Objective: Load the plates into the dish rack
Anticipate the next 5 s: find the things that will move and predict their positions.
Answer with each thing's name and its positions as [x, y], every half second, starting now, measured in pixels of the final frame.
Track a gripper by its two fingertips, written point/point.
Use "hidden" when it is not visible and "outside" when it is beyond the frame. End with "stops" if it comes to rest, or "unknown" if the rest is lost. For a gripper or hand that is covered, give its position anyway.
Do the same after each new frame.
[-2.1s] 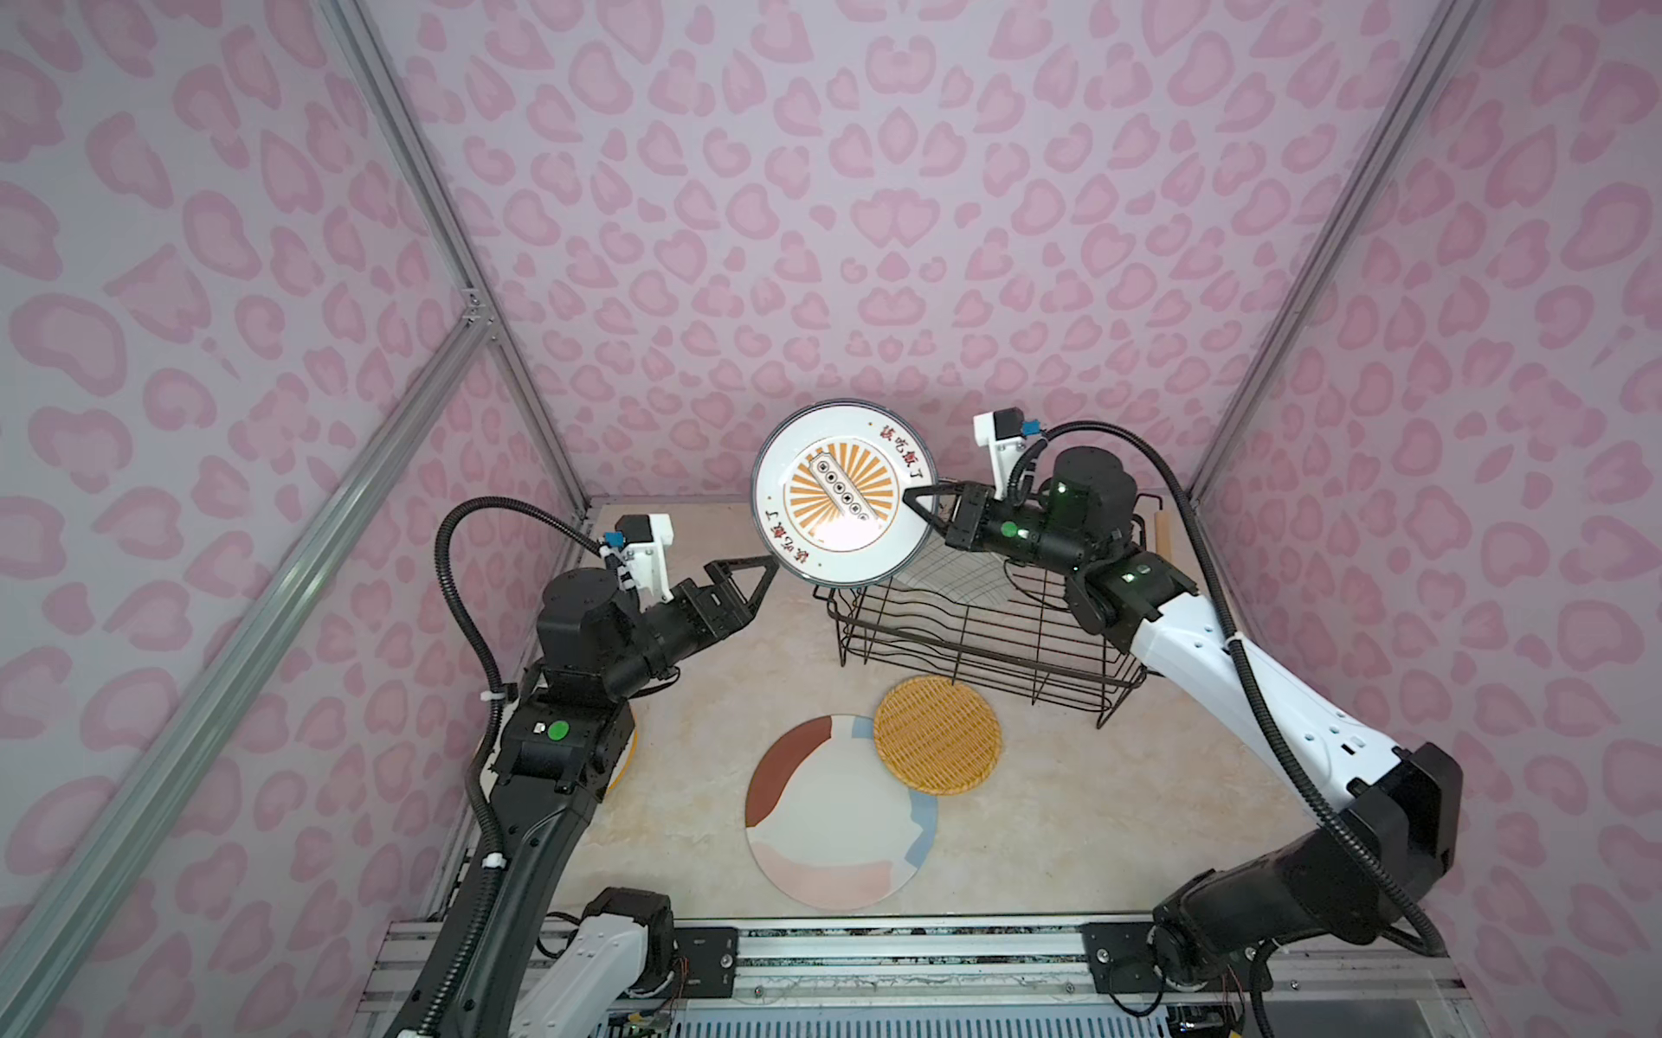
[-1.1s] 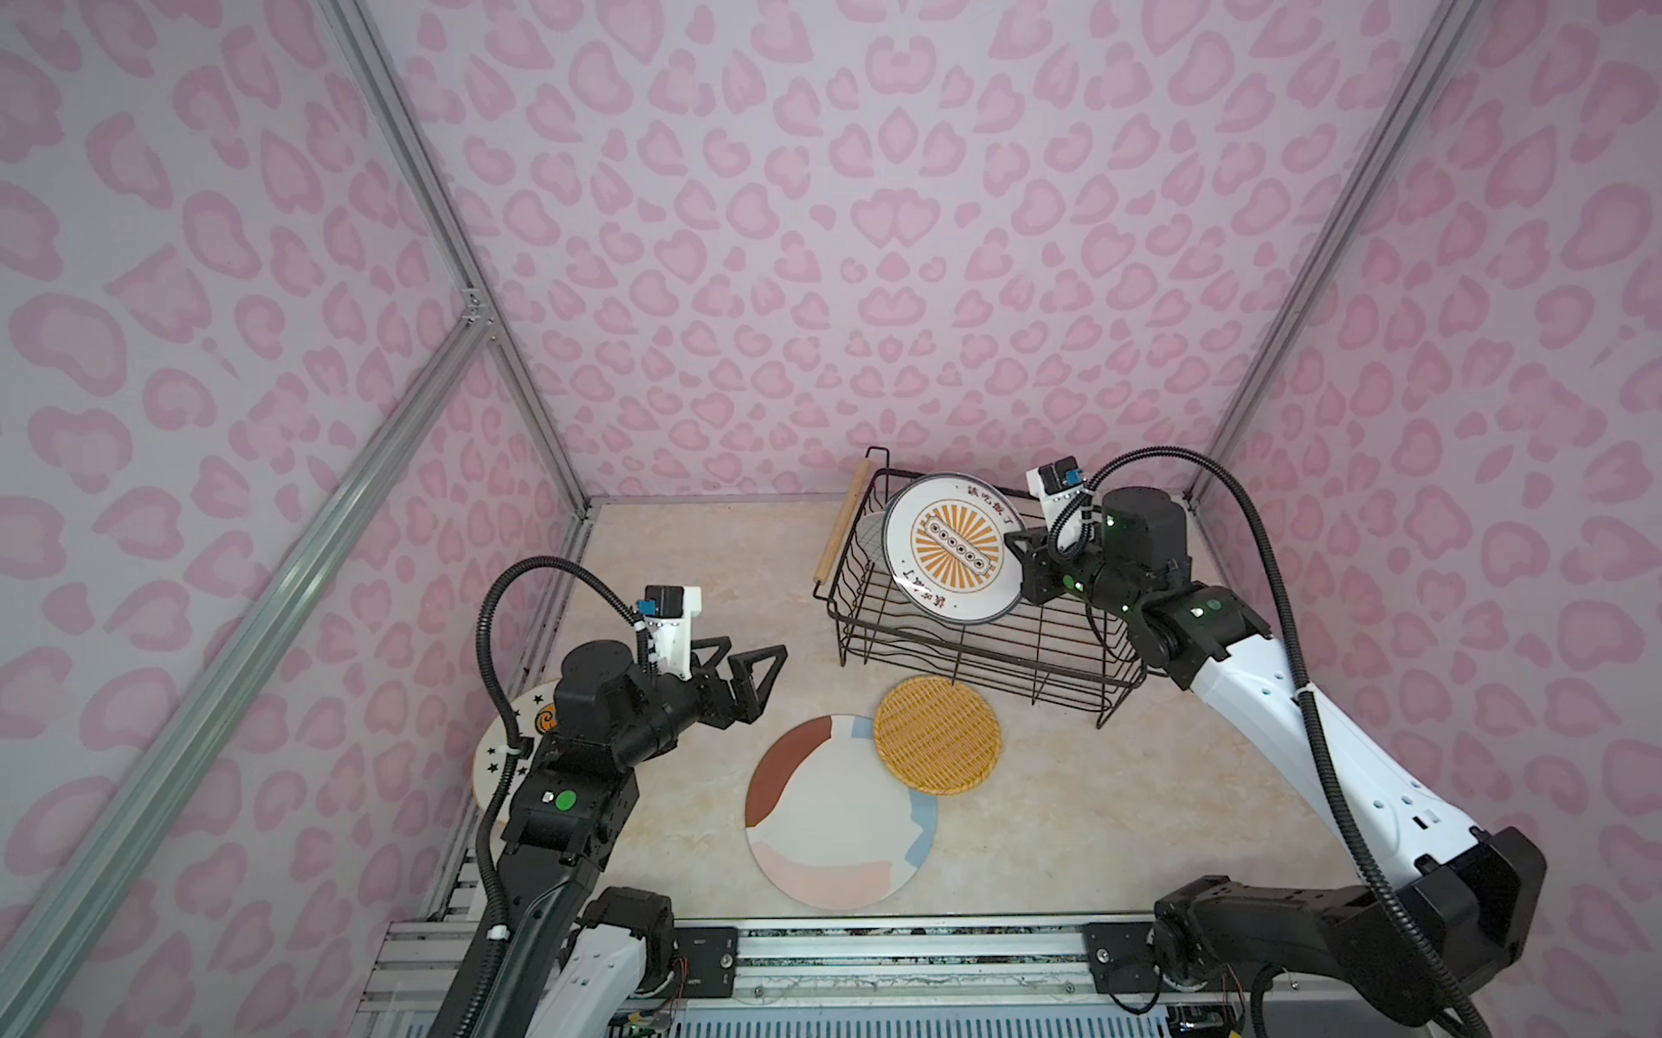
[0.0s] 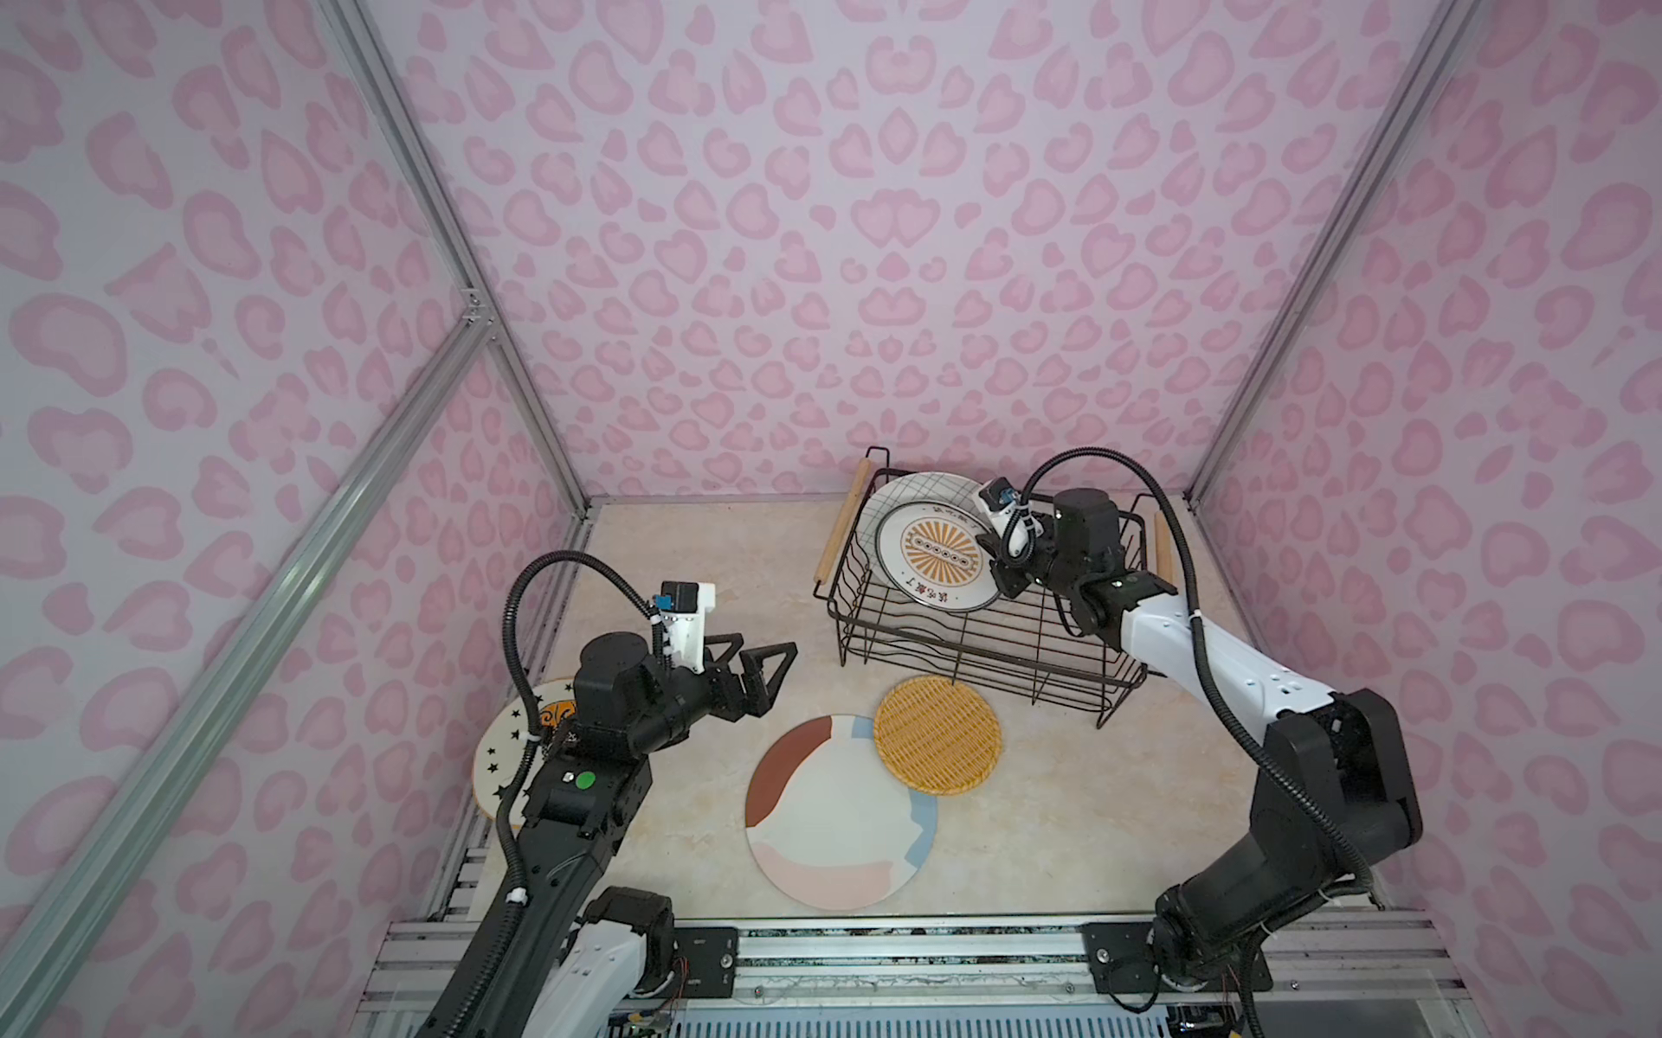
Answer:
robot's left gripper: [742, 638]/[793, 648] [743, 637]/[794, 647] [744, 637]/[794, 647] [744, 637]/[794, 648] [744, 637]/[794, 649] [743, 636]/[793, 649] [743, 637]/[793, 650] [742, 637]/[792, 651] [722, 651]/[777, 647] [591, 773]/[622, 705] [590, 837]/[590, 768]
robot's right gripper: [980, 537]/[983, 535] [972, 545]/[975, 542] [970, 534]/[972, 531] [963, 548]/[965, 545] [959, 553]/[961, 551] [955, 554]/[957, 551] [950, 547]/[962, 534] [939, 539]/[959, 519] [942, 532]/[975, 504] [906, 576]/[951, 537] [864, 631]/[910, 584]

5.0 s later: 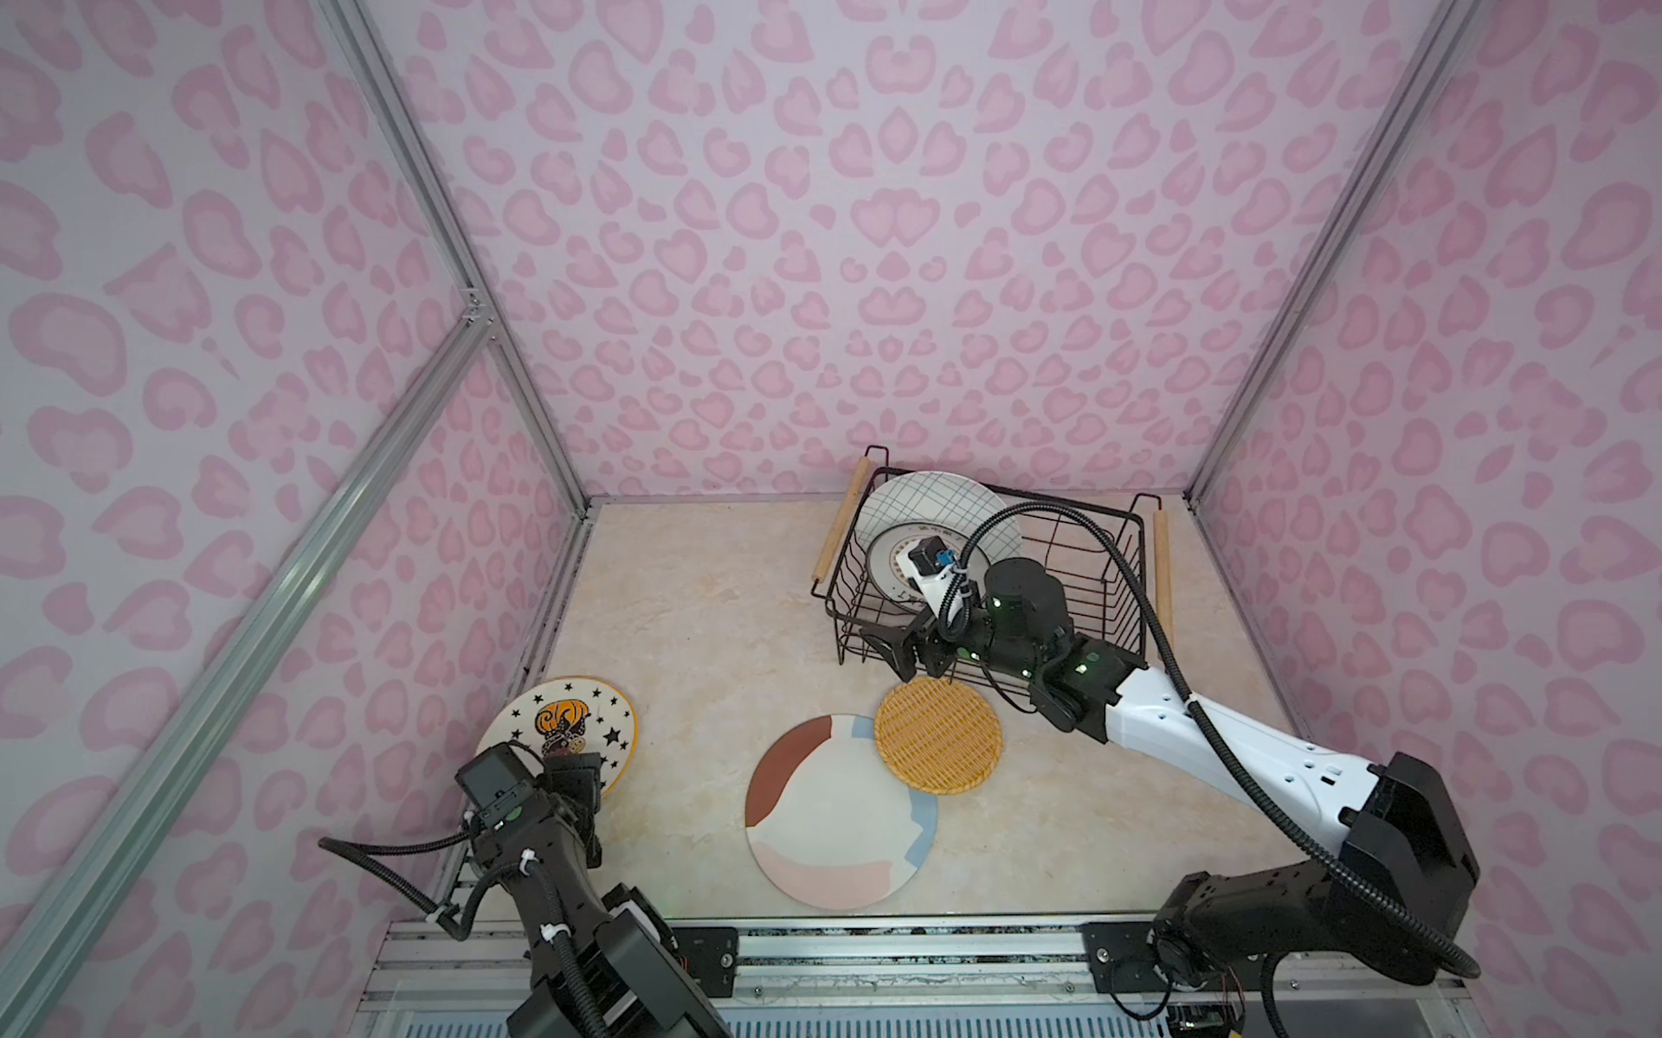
cream plate with black stars: [558, 745] [556, 737] [559, 721] [565, 700] [587, 660] [618, 588] [680, 516] [758, 514] [772, 515] [774, 511] [885, 509]
robot's left gripper: [590, 837]/[590, 768] [583, 809]/[576, 775] [562, 771]/[562, 767] [564, 763]/[564, 757] [589, 739]/[590, 734] [594, 646]/[594, 642] [643, 567]/[644, 563] [700, 569]/[701, 566] [717, 570]/[718, 567] [716, 566]/[718, 564] [713, 584]/[739, 573]
robot's right gripper: [864, 631]/[910, 584] [865, 639]/[910, 593] [868, 645]/[912, 599] [868, 644]/[913, 601] [871, 639]/[918, 599] [881, 609]/[928, 577] [898, 564]/[944, 548] [858, 534]/[893, 524] [831, 507]/[842, 508] [840, 503]/[842, 503] [946, 492]/[949, 492]

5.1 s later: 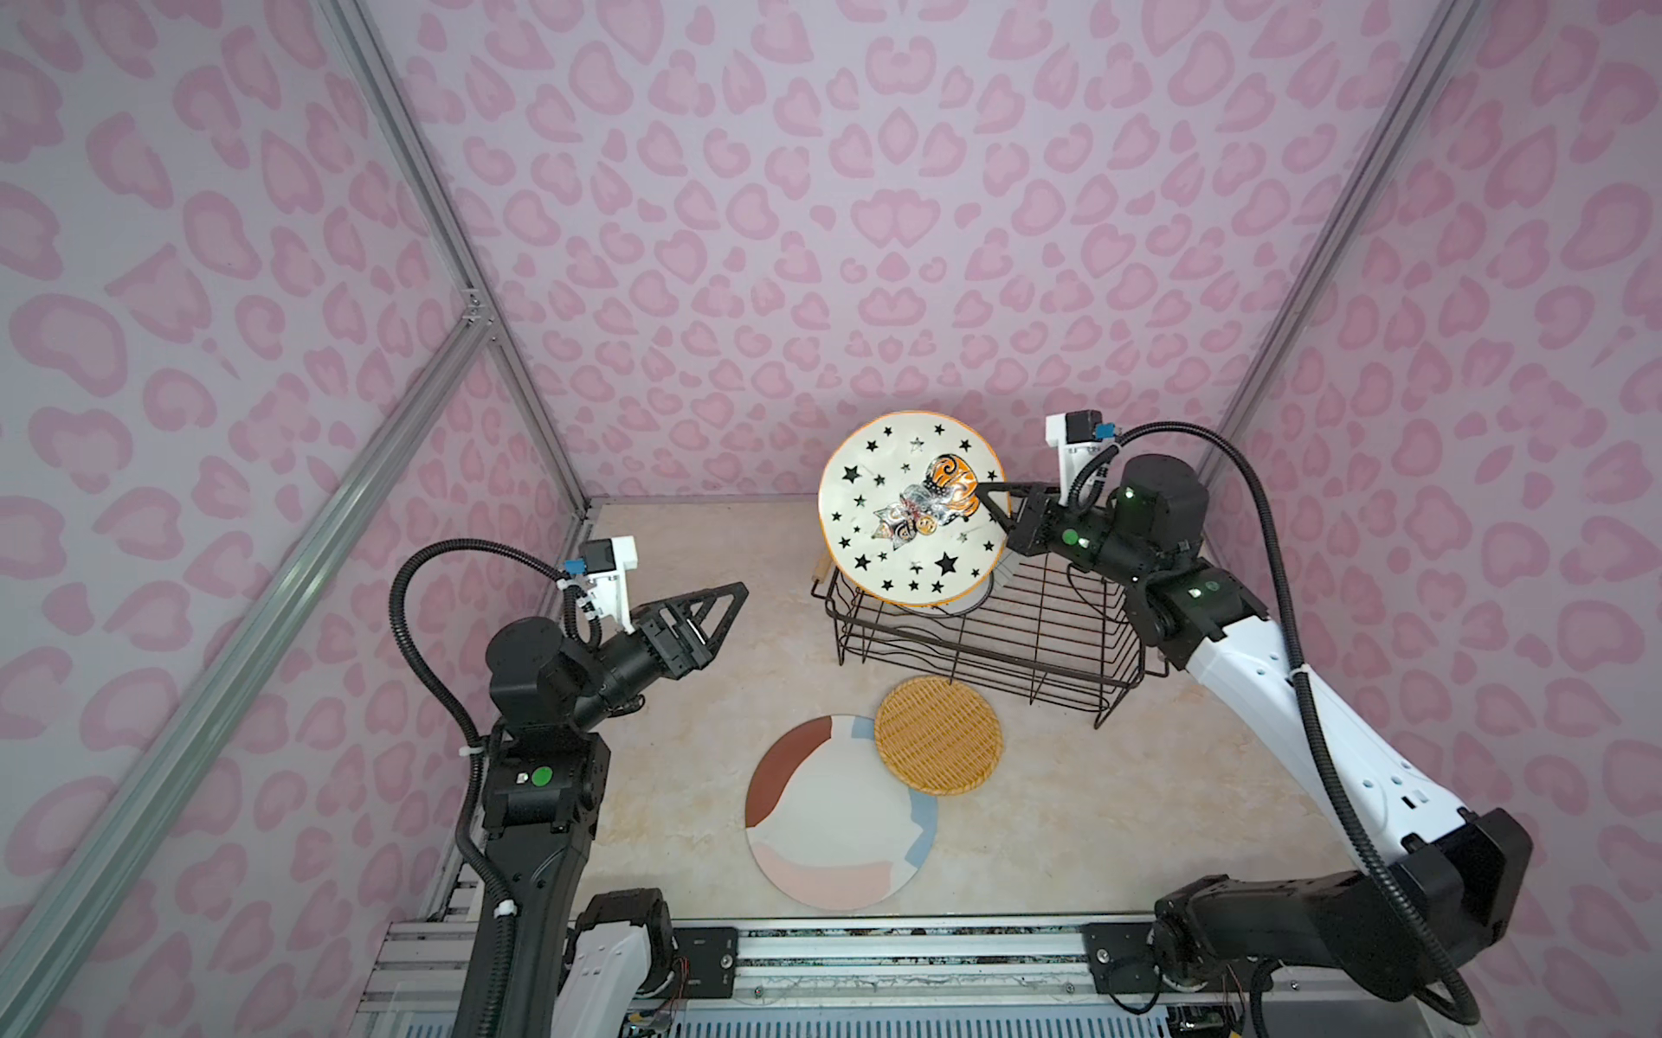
cream plate with black stars: [914, 509] [947, 535] [938, 560] [940, 559] [937, 571] [935, 570] [933, 568] stops
robot's left gripper: [714, 594]/[744, 589] [733, 635]/[770, 640] [674, 683]/[734, 682] stops
robot's right gripper: [981, 487]/[984, 487] [1038, 501]/[1041, 500] [979, 526]/[982, 524] [967, 525]/[970, 521] [963, 533]/[965, 530] [960, 522]/[962, 519] [956, 533]/[958, 530] [947, 538]/[950, 535] [943, 542]/[945, 539] [930, 547]/[939, 533] [928, 537]/[941, 516]

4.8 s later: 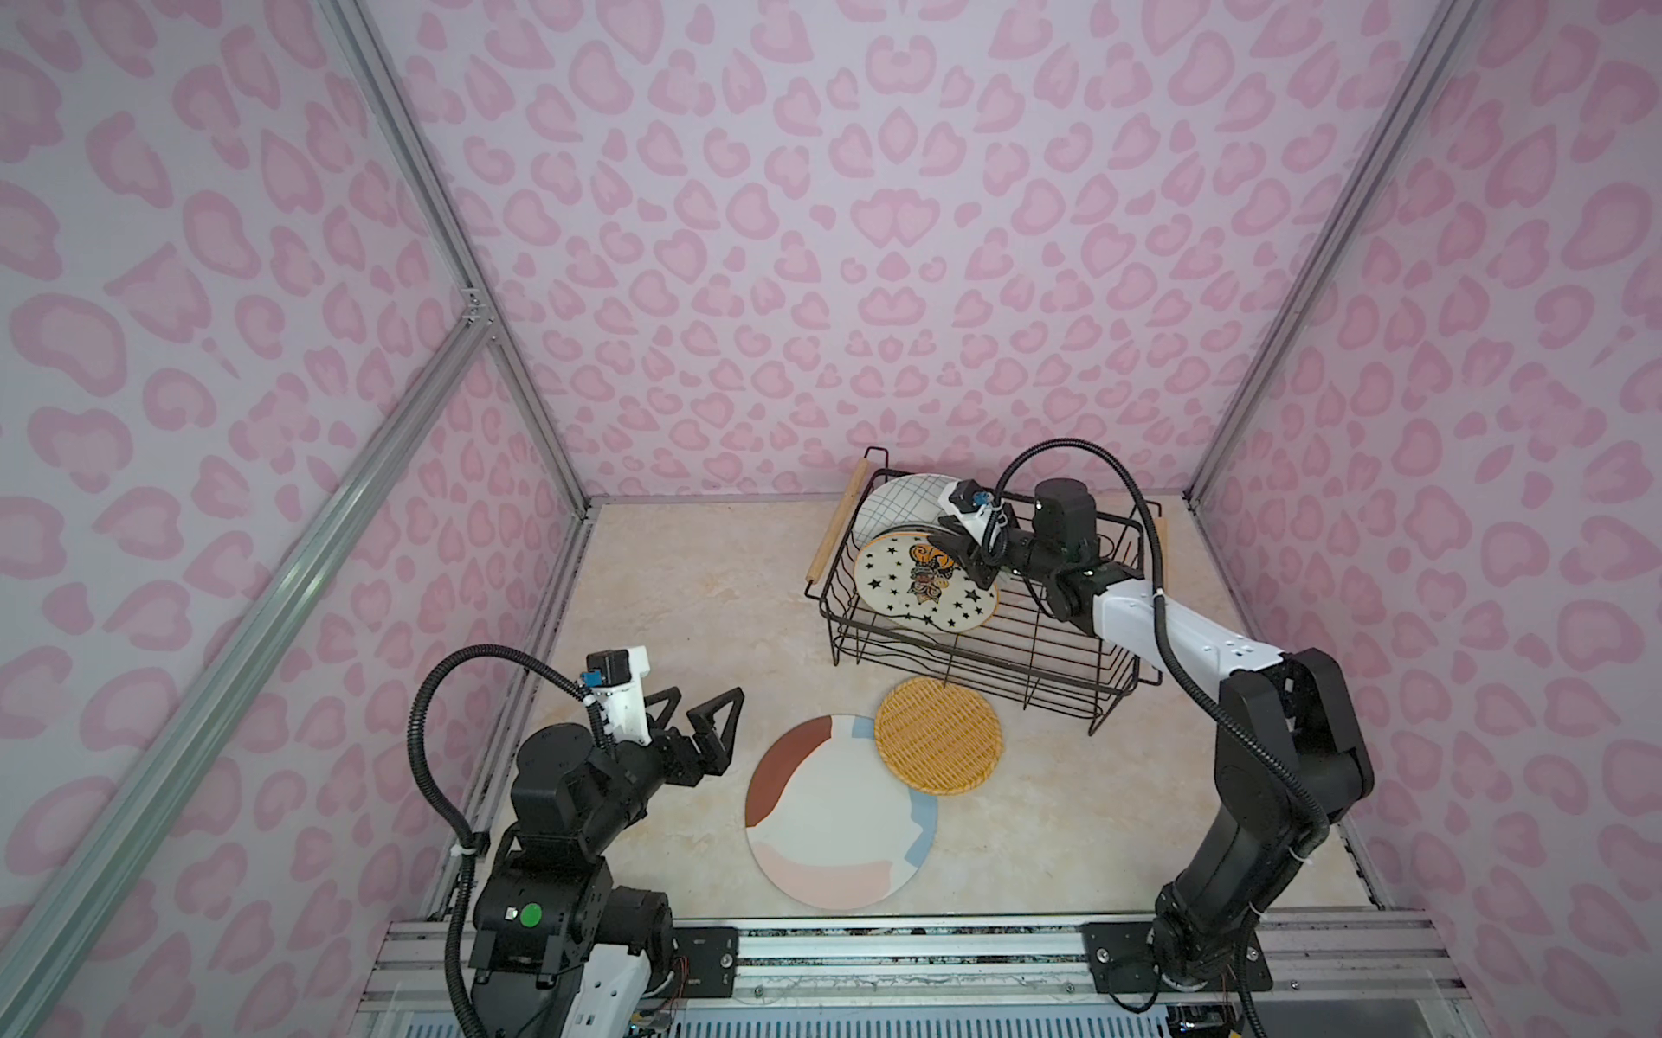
robot's left gripper: [679, 691]/[740, 692] [680, 691]/[740, 692] [714, 695]/[767, 694] [823, 751]/[863, 744] [869, 755]/[899, 740] [877, 752]/[902, 738] [882, 753]/[904, 741] [888, 755]/[906, 743] [898, 746]/[902, 743] [890, 747]/[894, 744] [872, 750]/[876, 748]
robot's right gripper: [929, 538]/[940, 522] [930, 525]/[948, 500] [957, 516]/[1013, 479] [1019, 577]/[1081, 568] [1034, 635]/[1089, 627] [1030, 647]/[1083, 639] [1027, 658]/[1077, 653] [993, 698]/[1036, 687] stops

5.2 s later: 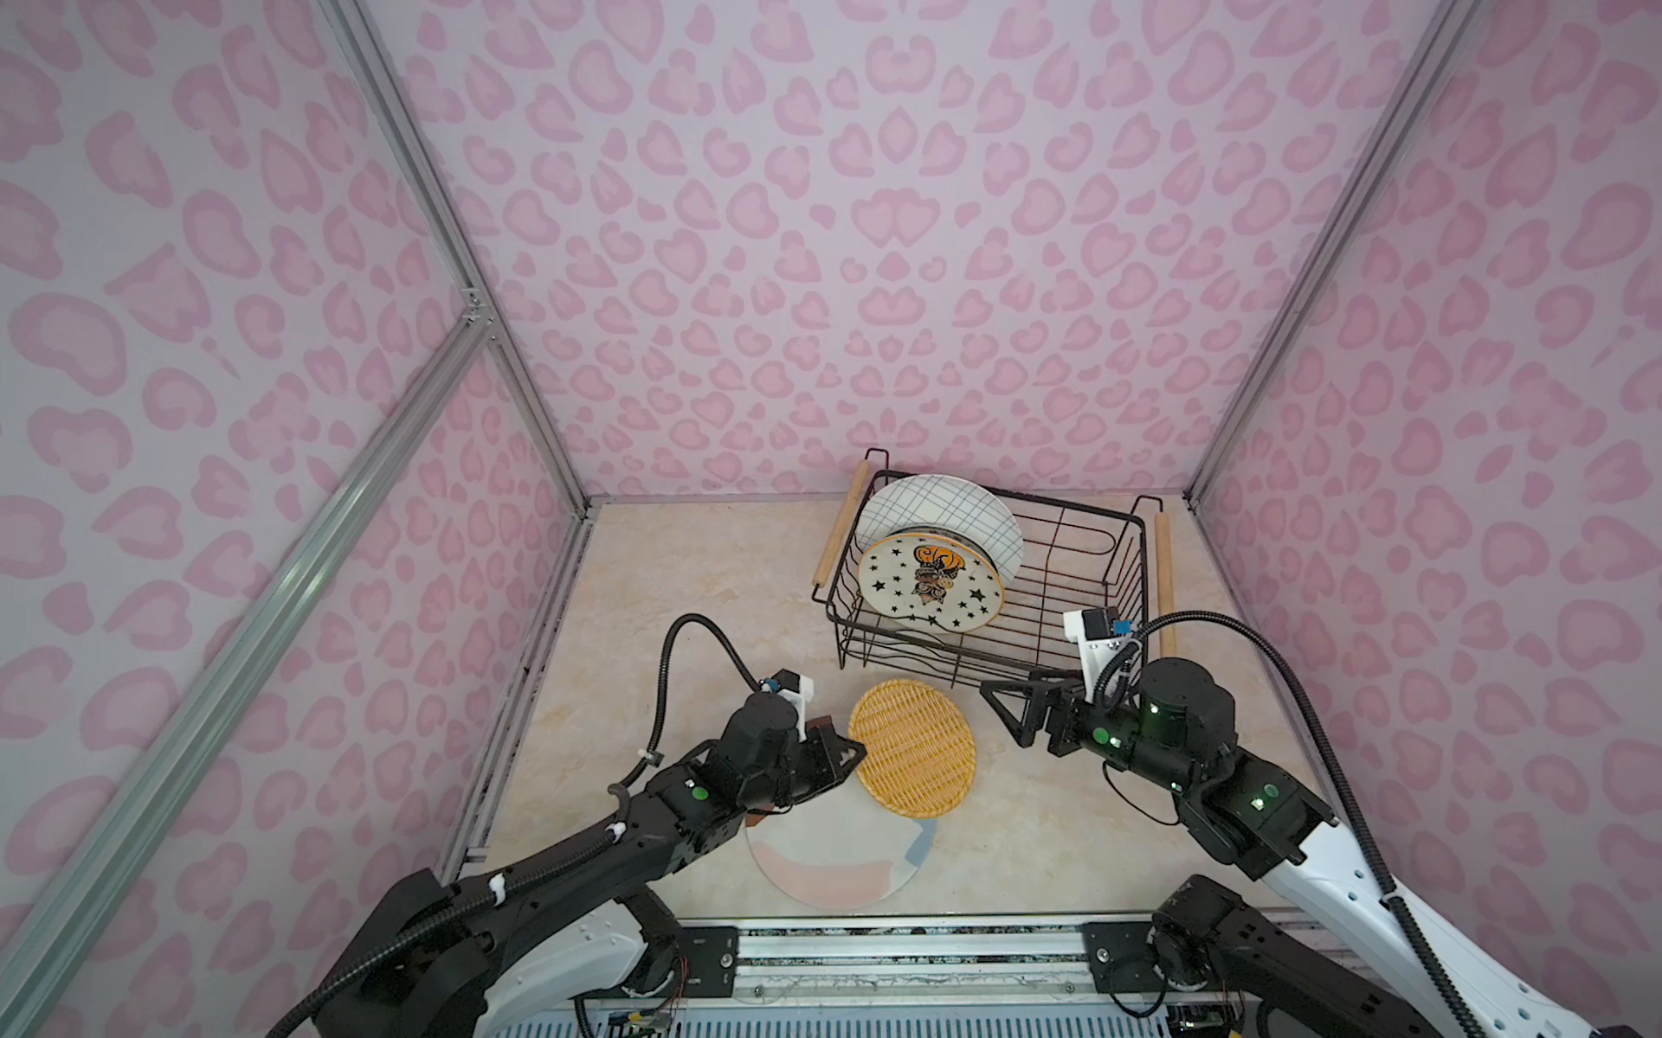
yellow woven plate: [911, 747] [880, 742] [914, 667] [908, 632] [903, 629] [902, 623] [921, 586] [956, 562] [950, 568] [931, 590] [934, 591]
robot's left gripper: [860, 752]/[864, 750] [820, 750]/[824, 749] [850, 676]/[854, 675] [839, 649]/[842, 647] [838, 647]/[840, 645] [834, 650]/[836, 648] [801, 637]/[835, 641] [745, 682]/[797, 716] [731, 690]/[793, 711] [724, 711]/[785, 726] [728, 713]/[788, 727]
robot's right gripper: [983, 685]/[1028, 676] [962, 664]/[1005, 653] [944, 641]/[978, 630] [953, 617]/[969, 616] [951, 608]/[958, 609] [952, 608]/[953, 608] [973, 568]/[974, 568] [1014, 534]/[1017, 534] [989, 546]/[992, 544] [958, 564]/[960, 561] [955, 568]/[957, 565]

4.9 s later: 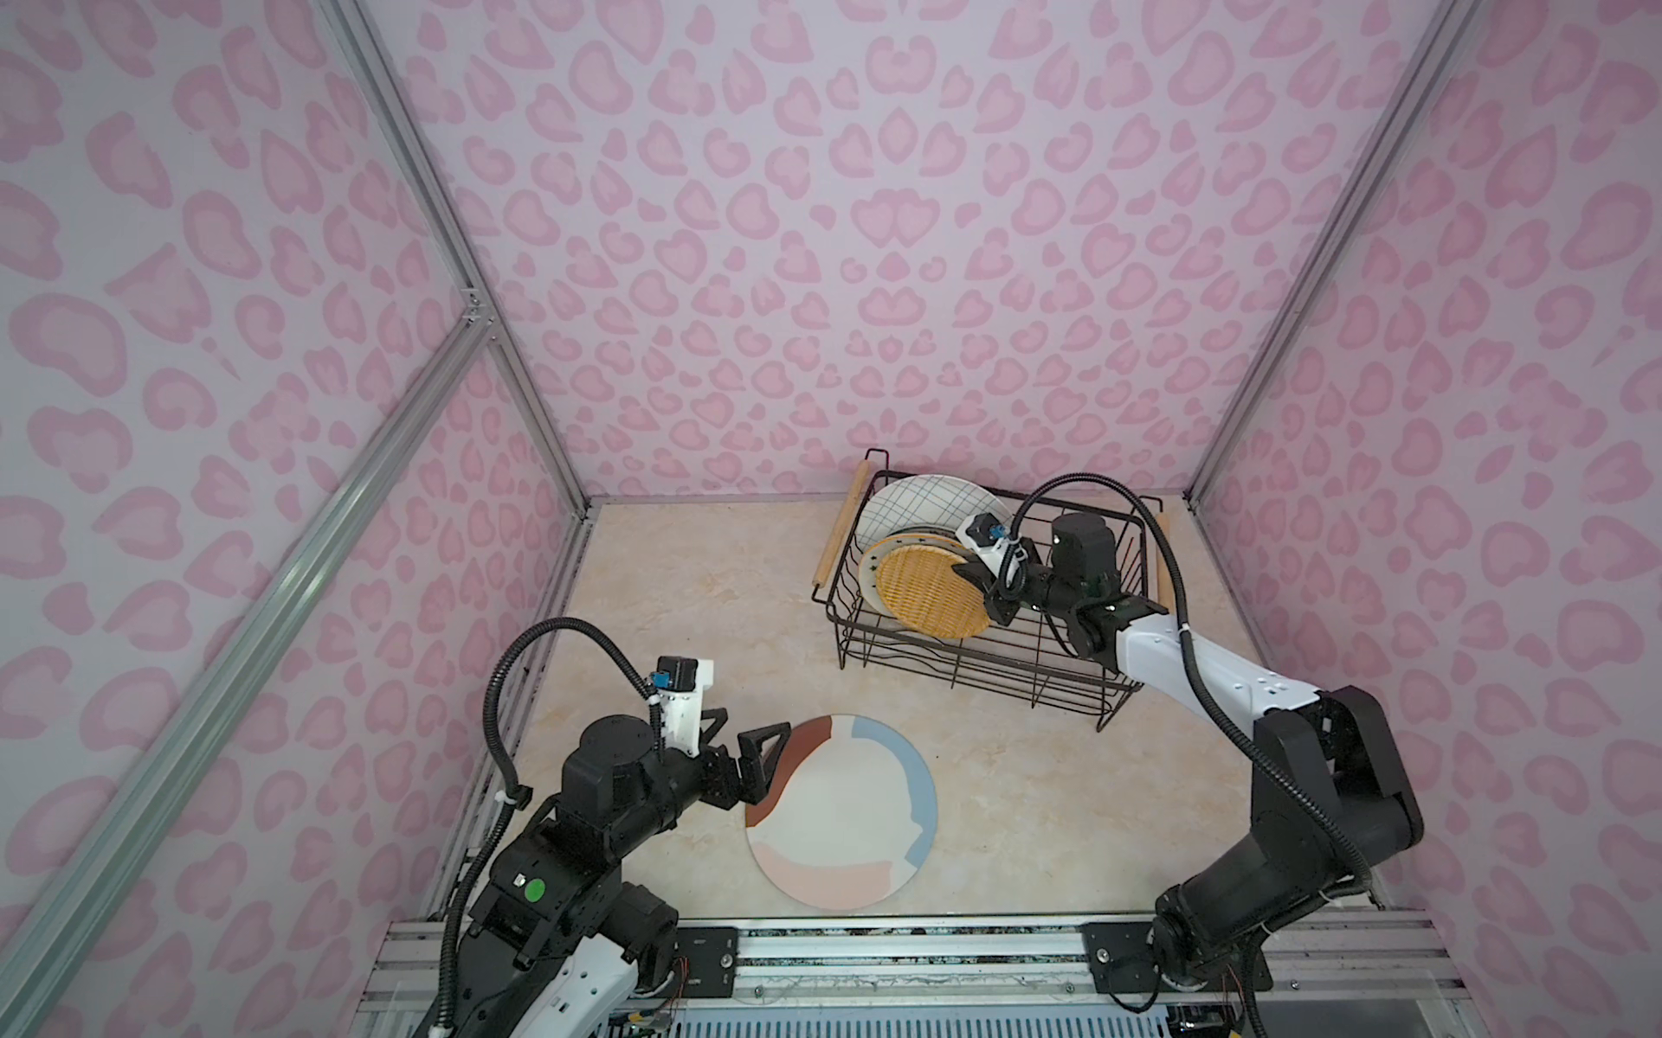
robot's left gripper: [728, 713]/[788, 727] [729, 713]/[789, 728] [729, 713]/[789, 728] [729, 713]/[789, 728] [729, 713]/[789, 728] [729, 713]/[789, 728] [728, 713]/[789, 728] [730, 714]/[790, 729] [728, 749]/[786, 733] [722, 848]/[766, 810] [748, 828]/[787, 797]
robot's right gripper: [955, 567]/[957, 564] [952, 562]/[955, 559] [943, 578]/[945, 574] [940, 581]/[942, 577] [934, 581]/[937, 577] [929, 589]/[937, 574] [927, 573]/[937, 557] [916, 573]/[928, 552] [926, 611]/[948, 579] [952, 649]/[978, 615] [952, 701]/[976, 679]

